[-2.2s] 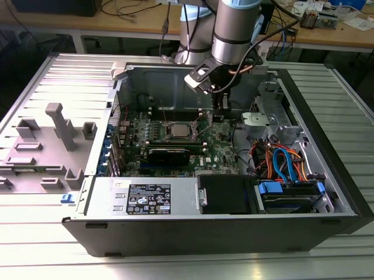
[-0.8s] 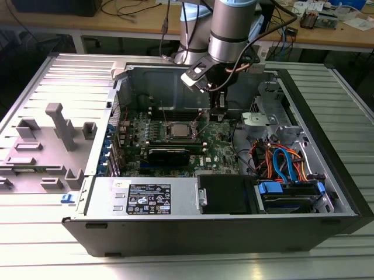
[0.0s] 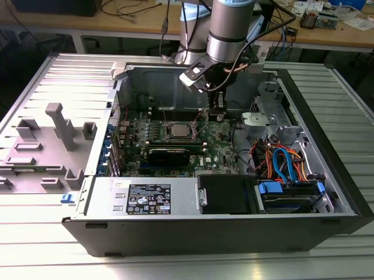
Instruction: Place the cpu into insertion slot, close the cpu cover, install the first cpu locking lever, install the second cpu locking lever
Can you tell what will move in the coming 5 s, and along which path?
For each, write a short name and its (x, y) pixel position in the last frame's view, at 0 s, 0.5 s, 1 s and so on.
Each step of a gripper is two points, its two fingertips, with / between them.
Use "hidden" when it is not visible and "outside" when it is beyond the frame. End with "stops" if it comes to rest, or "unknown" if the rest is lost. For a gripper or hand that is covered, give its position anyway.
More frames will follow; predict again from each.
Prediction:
gripper: (211, 119)/(211, 119) (211, 119)/(211, 119) (210, 119)/(210, 119) (209, 119)/(209, 119) (209, 119)/(209, 119) (207, 119)/(207, 119) (207, 119)/(207, 119) (207, 119)/(206, 119) (205, 119)/(205, 119) stops

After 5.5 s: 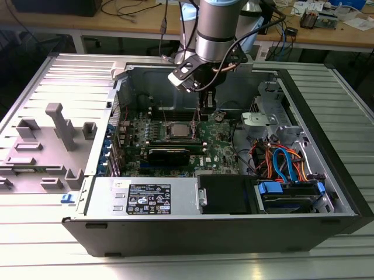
metal CPU cover: (195, 121) (193, 121) (184, 127) (181, 130) stops
CPU locking lever: (197, 126) (196, 125) (195, 125) (193, 125) (191, 125) (188, 126) (186, 127) (184, 129) (182, 130) (181, 132) (180, 133)
gripper: (203, 119)/(203, 119) (201, 119)/(201, 119) (199, 119)/(199, 119) (196, 120)/(196, 119) (192, 120)/(192, 120) (186, 122)/(186, 122) (183, 123)/(183, 123) (180, 124)/(180, 124) (176, 125)/(176, 125) (174, 127)/(174, 127) (173, 129)/(173, 129)

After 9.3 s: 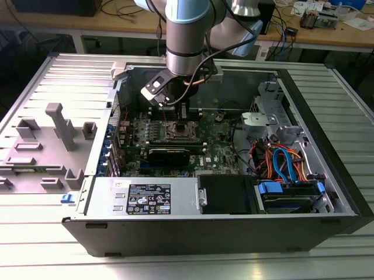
gripper: (180, 128)/(180, 128) (180, 127)/(180, 127) (180, 124)/(180, 124) (181, 120)/(181, 119) stops

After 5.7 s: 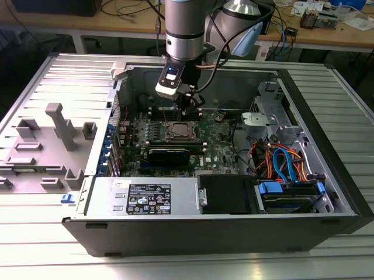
gripper: (183, 119)/(183, 119) (183, 119)/(183, 119) (184, 118)/(183, 118) (182, 118)/(182, 118) (178, 118)/(178, 118) (178, 118)/(178, 118) (177, 116)/(177, 116) (176, 115)/(176, 115) stops

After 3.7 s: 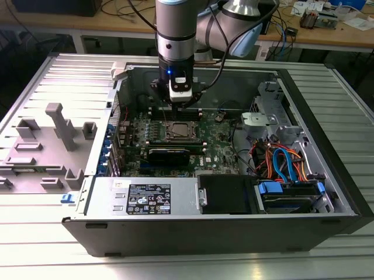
gripper: (176, 115)/(176, 115) (176, 115)/(175, 115) (175, 115)/(175, 115) (172, 114)/(172, 114) (170, 114)/(170, 114) (170, 114)/(169, 114) (169, 114)/(169, 114) (167, 114)/(166, 114) (162, 114)/(162, 114) (158, 114)/(158, 114) (157, 113)/(156, 114)

